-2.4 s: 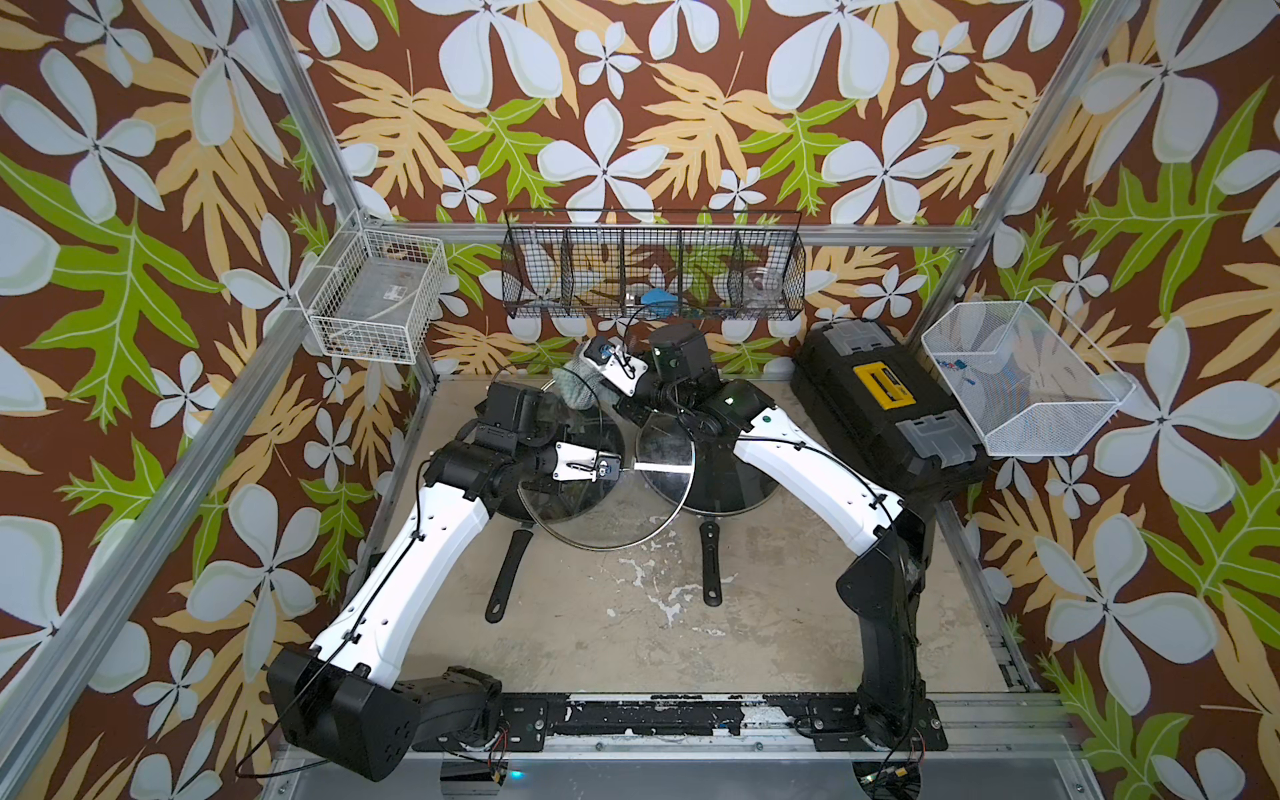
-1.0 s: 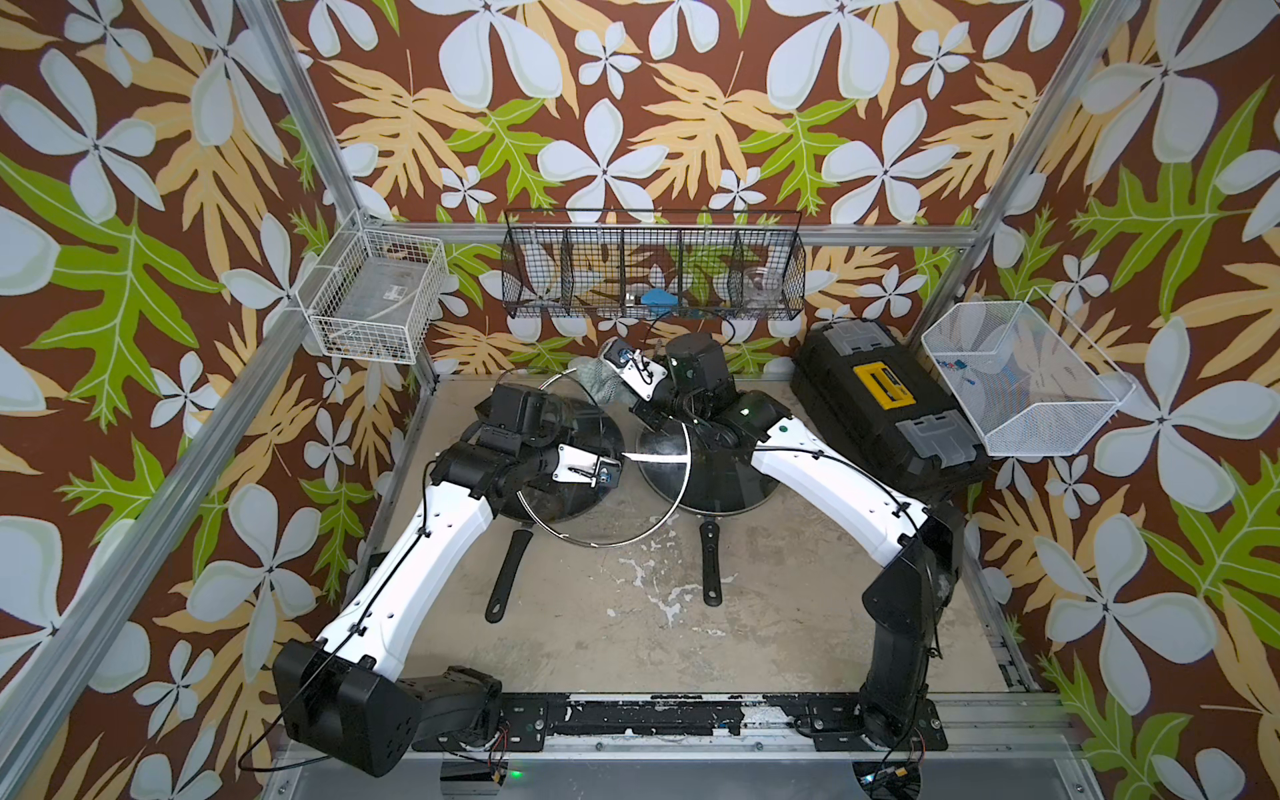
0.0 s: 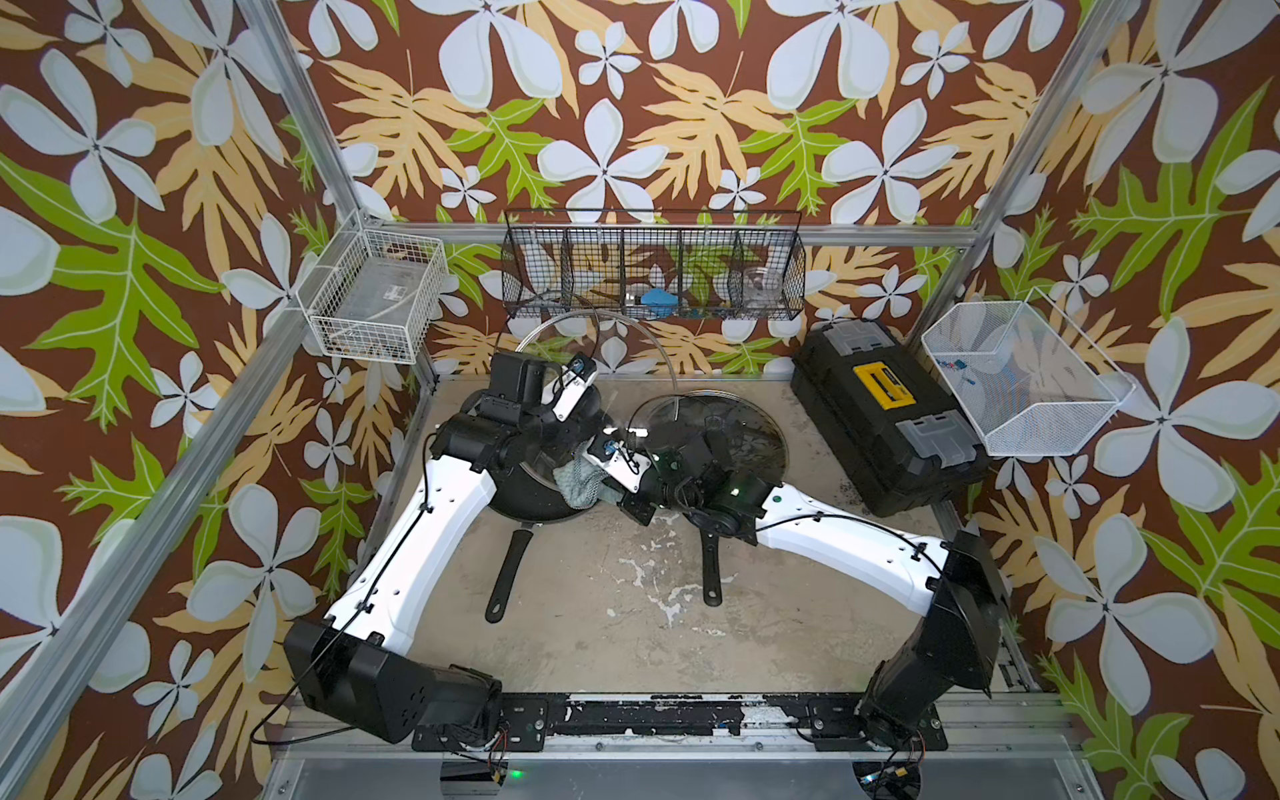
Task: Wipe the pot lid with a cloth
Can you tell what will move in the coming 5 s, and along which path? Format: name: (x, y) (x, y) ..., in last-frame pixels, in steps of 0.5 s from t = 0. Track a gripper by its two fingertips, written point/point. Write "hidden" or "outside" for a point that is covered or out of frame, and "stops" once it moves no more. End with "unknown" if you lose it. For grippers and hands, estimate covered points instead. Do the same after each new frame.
glass pot lid: (588, 390) (588, 416) (571, 426) (555, 437) (552, 454) stops
grey-green cloth: (580, 478) (632, 425) (631, 431) (624, 442) (625, 442) (630, 442) stops
robot's left gripper: (562, 408)/(577, 420) (561, 423)/(576, 433) (545, 435)/(561, 441) (533, 439)/(549, 443) (532, 453)/(547, 456) (530, 447)/(546, 451) (534, 448)/(548, 452) (535, 458)/(549, 462) (534, 454)/(548, 458) (531, 441)/(549, 446) (534, 451)/(549, 455)
robot's right gripper: (605, 480)/(606, 477) (650, 429)/(652, 426) (651, 438)/(654, 435) (644, 446)/(646, 443) (644, 447)/(646, 444) (650, 446)/(652, 443) stops

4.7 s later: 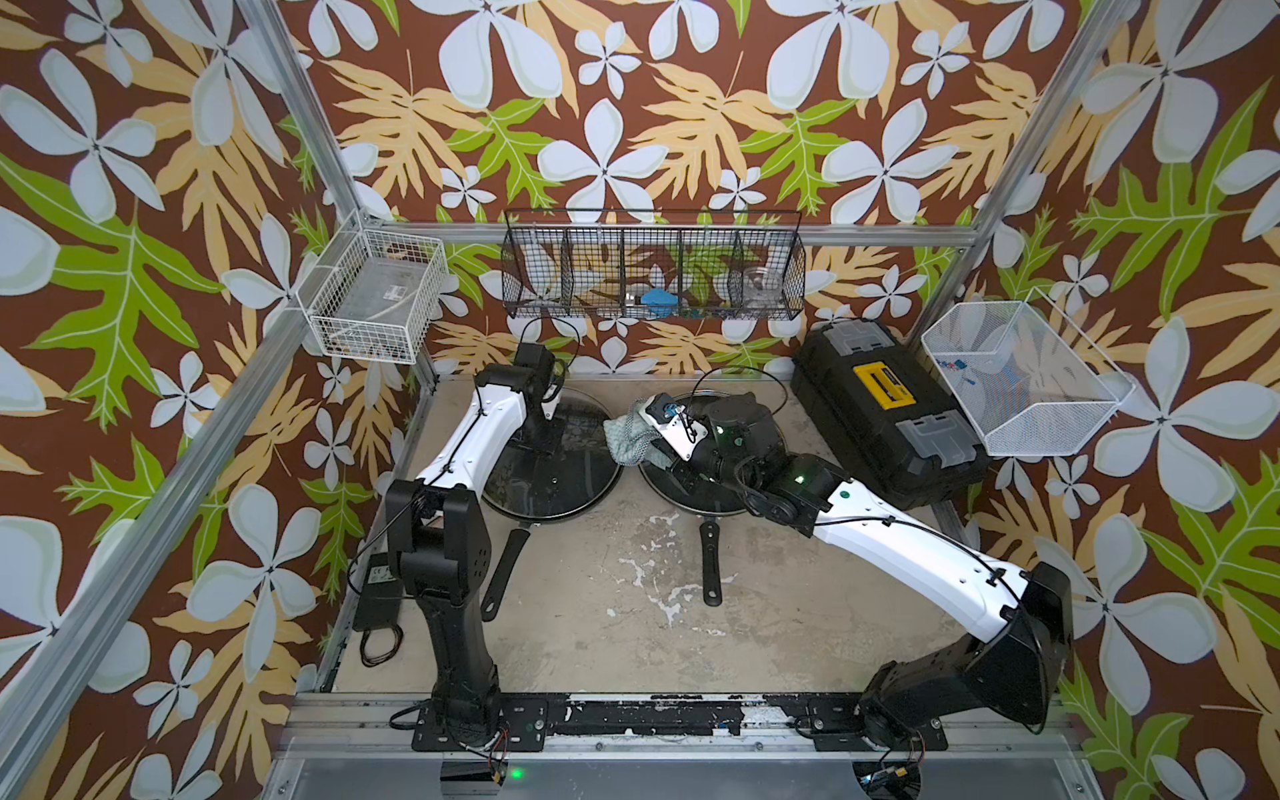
grey-green cloth: (634, 440) (638, 438) (638, 438) (638, 438) (638, 438) (637, 436) (660, 423) (724, 414) (804, 414) (816, 428) (816, 430)
robot's left gripper: (531, 447)/(551, 453) (535, 451)/(550, 455) (531, 456)/(546, 461) (528, 458)/(543, 464) (532, 457)/(547, 462) (529, 453)/(548, 459) (520, 426)/(565, 438) (592, 404)/(637, 425) (673, 409)/(717, 434) (710, 448)/(750, 473) (687, 447)/(718, 472)
robot's right gripper: (652, 442)/(654, 439) (655, 441)/(657, 438) (655, 441)/(657, 438) (654, 441)/(656, 438) (654, 441)/(656, 438) (652, 440)/(655, 437) (668, 430)/(670, 427) (735, 417)/(738, 415) (815, 430)/(819, 429) (832, 443)/(836, 442) (832, 446)/(836, 445)

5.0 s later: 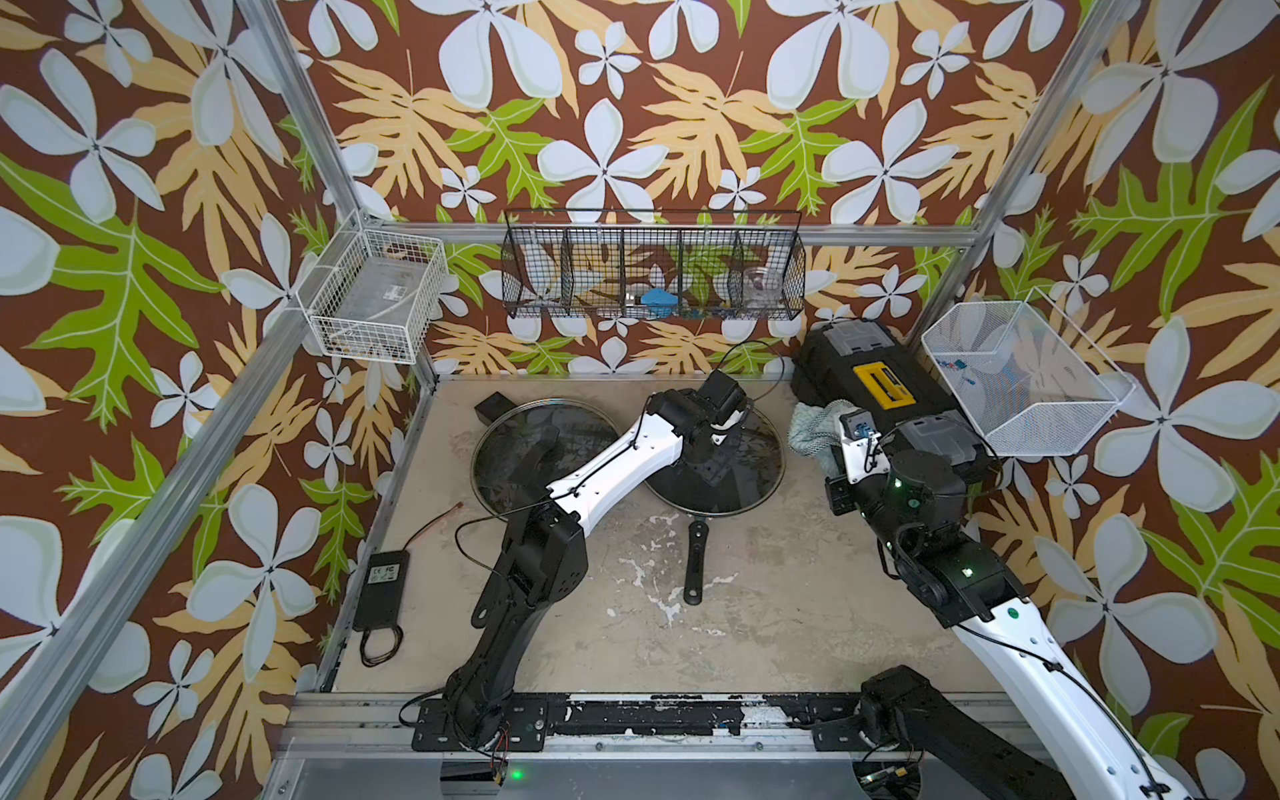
glass pot lid: (710, 452) (707, 451) (705, 450) (705, 452) (704, 454) (696, 448) (702, 456) (703, 456) (705, 447) (705, 433) (704, 418)
robot's left gripper: (687, 447)/(718, 472) (660, 444)/(693, 468) (684, 438)/(721, 466) (688, 446)/(706, 460) (684, 446)/(698, 457) (680, 442)/(693, 452) (677, 449)/(695, 464) (679, 440)/(699, 459) (688, 442)/(700, 454) (689, 438)/(699, 450) (680, 406)/(693, 413)

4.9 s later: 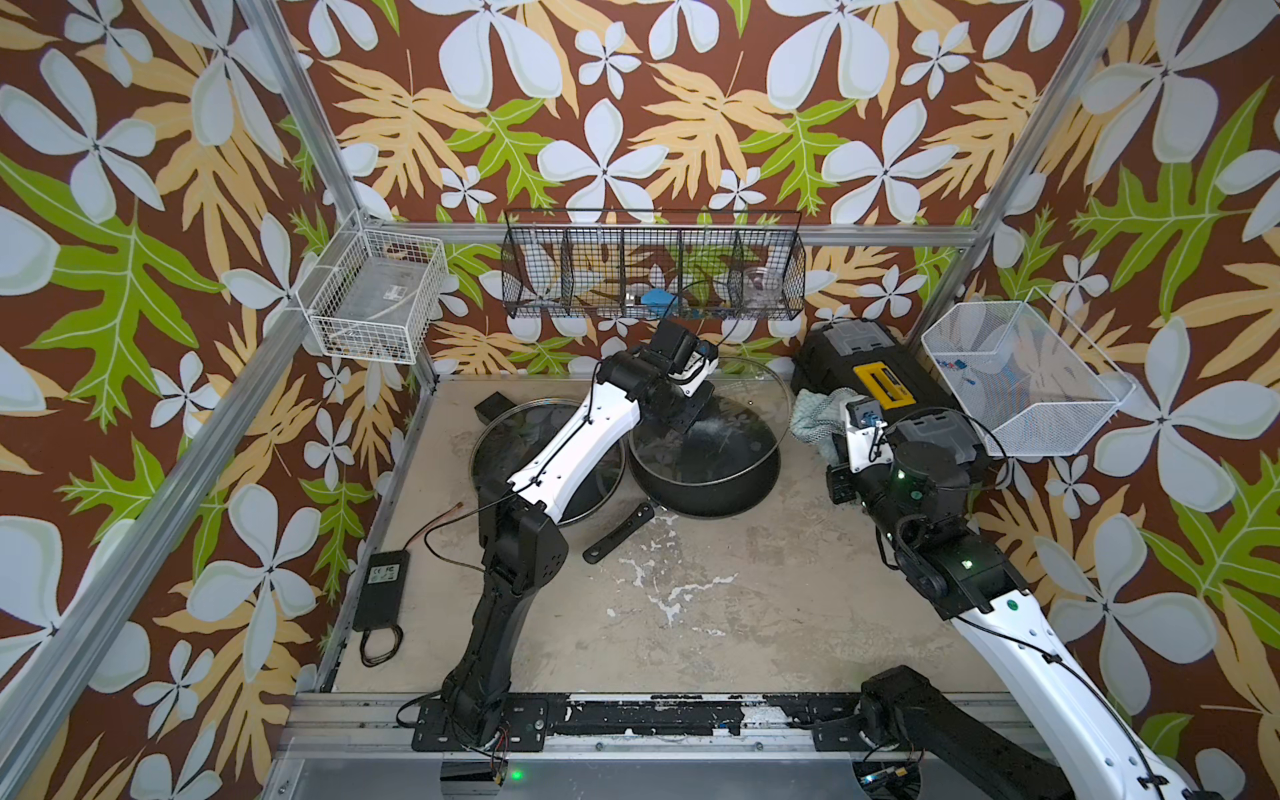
glass pot lid: (706, 422) (696, 404) (664, 390) (667, 380) (669, 378) (669, 378) stops
grey-green cloth: (818, 418) (810, 398) (762, 394) (719, 374) (702, 346) (706, 339) (686, 358) (684, 350) (686, 358) (662, 410) (662, 448)
robot's left gripper: (682, 407)/(695, 416) (657, 398)/(669, 401) (626, 397)/(634, 394) (637, 398)/(641, 391) (639, 396)/(641, 389) (639, 394)/(641, 388) (639, 392)/(641, 386) (637, 396)/(640, 390) (638, 388)/(640, 381) stops
robot's right gripper: (833, 434)/(837, 433) (817, 415)/(821, 414) (768, 413)/(770, 412) (723, 399)/(725, 398) (696, 356)/(698, 354) (719, 350)/(721, 349) (687, 376)/(689, 374) (687, 330)/(690, 329) (694, 371)/(696, 370) (665, 415)/(667, 412) (660, 456)/(661, 454)

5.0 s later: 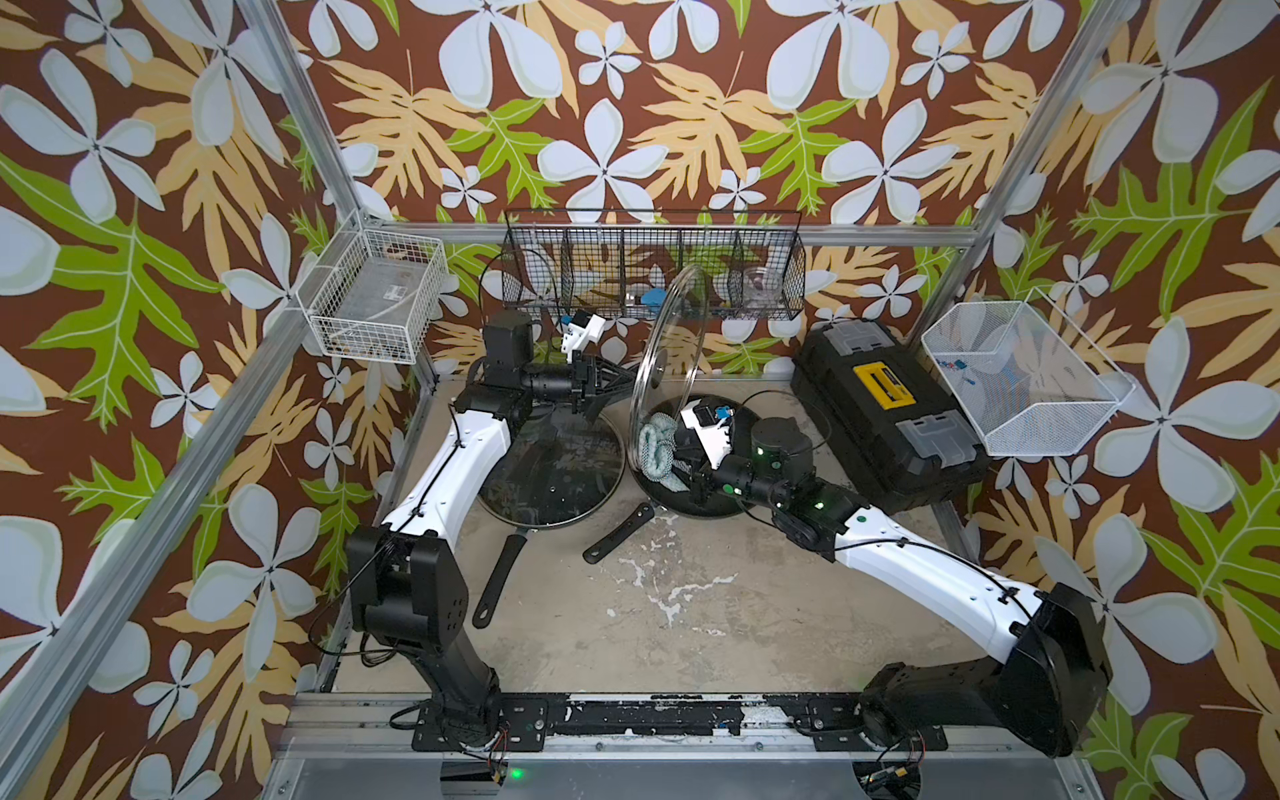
grey-green cloth: (662, 448) (684, 390) (678, 334) (670, 393) (672, 398) (674, 348) (660, 407) (667, 393) (674, 374) (664, 424) (662, 437)
robot's right gripper: (660, 456)/(661, 454) (686, 396)/(688, 395) (672, 340)/(675, 338) (649, 443)/(651, 441) (670, 400)/(672, 399) (672, 334)/(674, 332) (643, 417)/(645, 415) (670, 419)/(672, 417) (672, 338)/(674, 336) (645, 440)/(647, 437) (670, 408)/(672, 407)

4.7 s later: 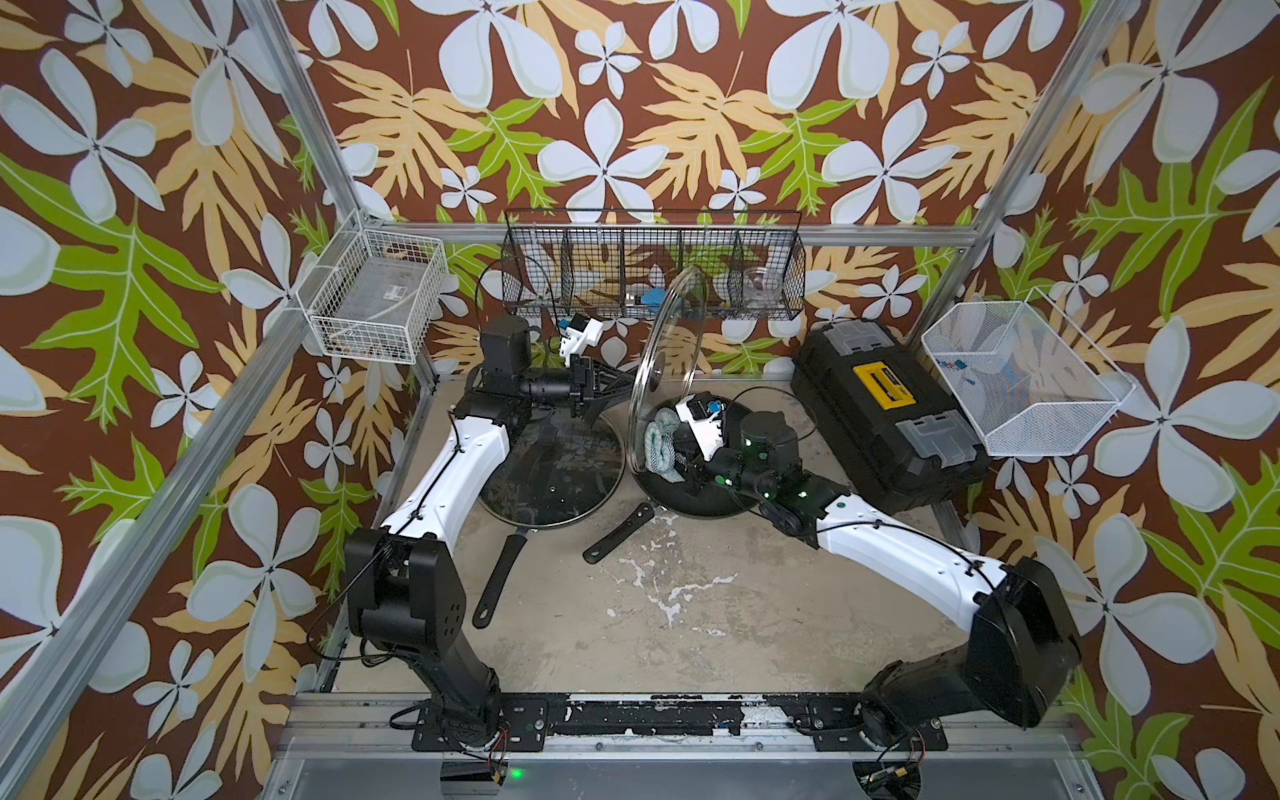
grey-green cloth: (664, 442) (660, 432) (655, 421) (663, 425) (683, 341) (657, 413) (673, 405) (664, 395) (657, 391) (679, 401) (666, 356)
robot's right gripper: (657, 449)/(659, 447) (677, 357)/(679, 356) (655, 366)/(657, 364) (666, 444)/(668, 442) (681, 344)/(683, 343) (645, 414)/(647, 411) (667, 420)/(668, 419) (676, 317)/(678, 316) (641, 419)/(642, 417) (675, 401)/(677, 399) (660, 343)/(662, 341)

